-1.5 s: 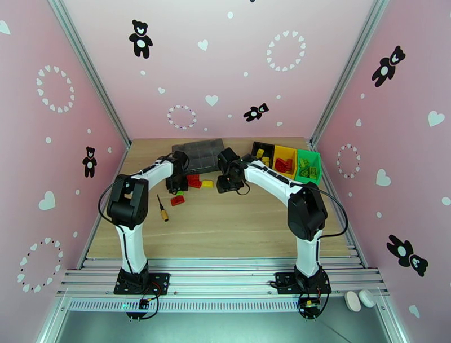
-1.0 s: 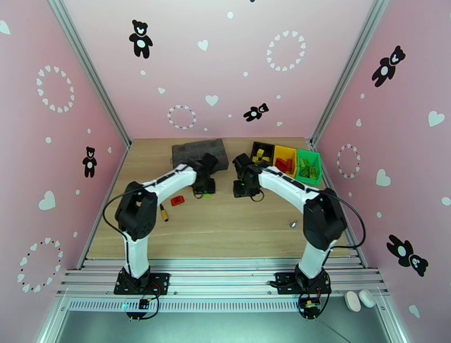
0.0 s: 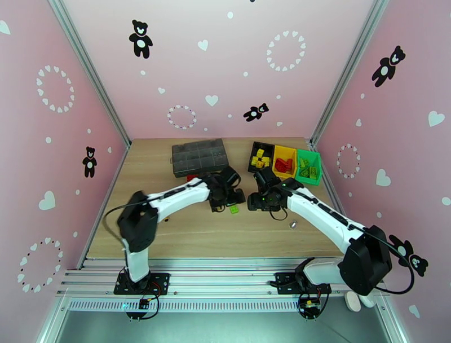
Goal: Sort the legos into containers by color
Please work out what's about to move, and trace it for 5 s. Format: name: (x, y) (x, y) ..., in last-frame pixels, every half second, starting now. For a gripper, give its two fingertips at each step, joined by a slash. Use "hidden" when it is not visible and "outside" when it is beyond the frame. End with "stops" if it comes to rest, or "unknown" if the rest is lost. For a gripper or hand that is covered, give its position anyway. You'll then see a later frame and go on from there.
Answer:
green lego brick: (234, 209) (234, 209) (233, 208) (235, 206) (245, 195) (270, 183) (302, 171) (307, 167) stops
left gripper: (221, 210)/(237, 205) (207, 211)/(223, 205) (193, 213)/(209, 205) (188, 210)/(204, 202) (201, 197)/(217, 188) (228, 186)/(242, 176) (256, 183)/(270, 174) (251, 184)/(264, 174) (230, 175)/(245, 167) (193, 187)/(209, 180) (176, 197)/(191, 187)
right gripper: (251, 208)/(267, 208) (242, 209)/(256, 208) (234, 210)/(245, 208) (230, 207)/(240, 205) (241, 195)/(250, 194) (265, 182)/(275, 182) (297, 170)/(307, 172) (299, 165)/(311, 168) (292, 162)/(306, 166) (247, 168)/(263, 170) (215, 184)/(228, 179)

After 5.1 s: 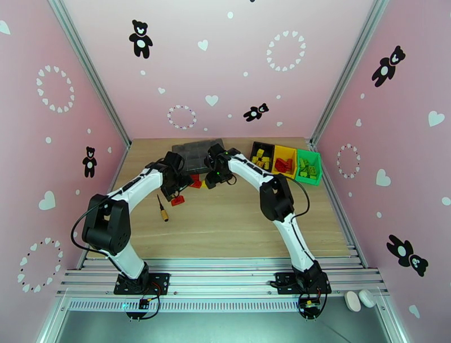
yellow lego brick: (207, 184) hidden hidden hidden hidden hidden (260, 163) (264, 159) (264, 159) hidden hidden
left gripper: (173, 198)/(188, 188) (172, 200)/(187, 189) (171, 202)/(186, 191) (170, 204)/(185, 193) (190, 196)/(204, 185) (211, 187)/(224, 177) (225, 179)/(238, 169) (210, 178)/(226, 170) (181, 192)/(197, 185) (170, 198)/(185, 190) (172, 202)/(187, 193)
right gripper: (209, 187)/(222, 181) (206, 189)/(217, 182) (203, 191)/(213, 184) (199, 193)/(208, 186) (219, 182)/(228, 178) (238, 171)/(248, 170) (255, 162)/(265, 163) (258, 157)/(270, 160) (250, 158)/(265, 161) (233, 166)/(248, 166) (233, 168)/(249, 168)

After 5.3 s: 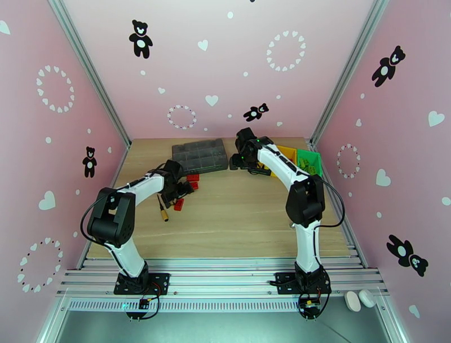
red lego brick: (179, 204) (182, 205) (183, 205) (193, 202) (219, 189) (248, 172) (249, 179) (247, 194) stops
left gripper: (173, 205)/(187, 196) (176, 206)/(189, 200) (178, 207)/(187, 202) (188, 203)/(198, 199) (214, 191)/(223, 187) (243, 175)/(251, 170) (243, 181)/(251, 176) (237, 195)/(252, 192) (206, 195)/(222, 192) (188, 197)/(205, 190) (185, 196)/(201, 188)
right gripper: (233, 169)/(249, 168) (231, 173)/(247, 171) (233, 174)/(248, 172) (238, 174)/(254, 174) (256, 174)/(271, 177) (276, 176)/(290, 183) (279, 178)/(293, 185) (266, 183)/(279, 189) (250, 184)/(266, 188) (244, 195)/(259, 193) (245, 196)/(255, 193)

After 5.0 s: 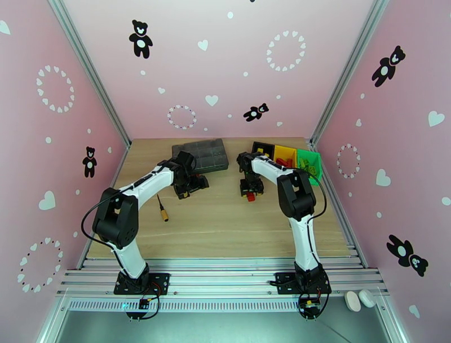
red lego brick: (250, 196) (260, 187) (283, 167) (283, 166) (283, 165) (283, 165) hidden hidden hidden hidden (283, 165)
red lego brick: hidden (192, 186) (192, 186) (192, 186) (192, 186) (192, 186) (193, 186) (204, 189) (233, 190) (245, 195) (247, 196)
left gripper: (185, 196)/(201, 188) (190, 192)/(206, 184) (221, 180)/(235, 171) (206, 183)/(221, 176) (191, 186)/(207, 181) (183, 188)/(199, 184) (187, 188)/(198, 185) (199, 189)/(209, 187) (227, 189)/(237, 188) (220, 195)/(236, 192) (190, 192)/(206, 184)
right gripper: (245, 196)/(255, 193) (255, 186)/(265, 185) (278, 165)/(288, 166) (267, 167)/(279, 168) (256, 168)/(270, 170) (249, 170)/(264, 172) (249, 174)/(264, 175) (257, 177)/(272, 178) (265, 181)/(280, 183) (263, 183)/(278, 186) (245, 197)/(260, 195)

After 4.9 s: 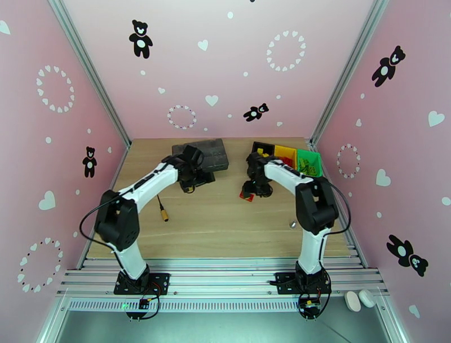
red lego brick: (247, 196) (248, 196) (252, 191) (272, 176) (284, 160) (285, 161) (285, 162) (285, 162) (285, 162) (285, 162) hidden
red lego brick: hidden hidden hidden (193, 178) (193, 178) (193, 178) (193, 178) (193, 178) hidden hidden (235, 200)
left gripper: (190, 191)/(207, 184) (187, 196)/(203, 187) (189, 194)/(205, 186) (216, 182)/(231, 174) (221, 175)/(236, 167) (203, 178)/(219, 173) (185, 181)/(202, 178) (187, 181)/(201, 179) (187, 181)/(199, 178) (188, 181)/(200, 178) (222, 194)/(232, 197)
right gripper: (245, 196)/(261, 195) (244, 199)/(256, 193) (247, 189)/(257, 187) (268, 173)/(278, 174) (278, 157)/(290, 158) (271, 159)/(284, 161) (264, 162)/(279, 164) (265, 162)/(280, 164) (265, 162)/(280, 165) (264, 164)/(279, 167) (264, 175)/(279, 177)

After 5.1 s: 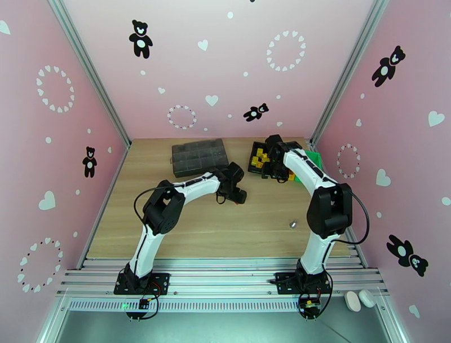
red lego brick: (235, 200) (235, 199) (235, 198) (245, 192) (266, 175) (283, 159) (281, 157) stops
left gripper: (230, 197)/(240, 202) (204, 190)/(218, 191) (188, 191)/(205, 189) (199, 190)/(215, 185) (226, 183)/(242, 176) (236, 177)/(251, 170) (210, 176)/(225, 170) (184, 175)/(200, 171) (152, 182)/(168, 175) (136, 192)/(150, 183) (140, 195)/(154, 187)
right gripper: (264, 177)/(278, 180) (243, 191)/(258, 189) (232, 198)/(246, 194) (240, 191)/(251, 188) (261, 173)/(271, 173) (279, 159)/(290, 161) (279, 163)/(292, 165) (279, 167)/(294, 169) (286, 177)/(301, 179) (288, 186)/(303, 187) (282, 191)/(297, 192)

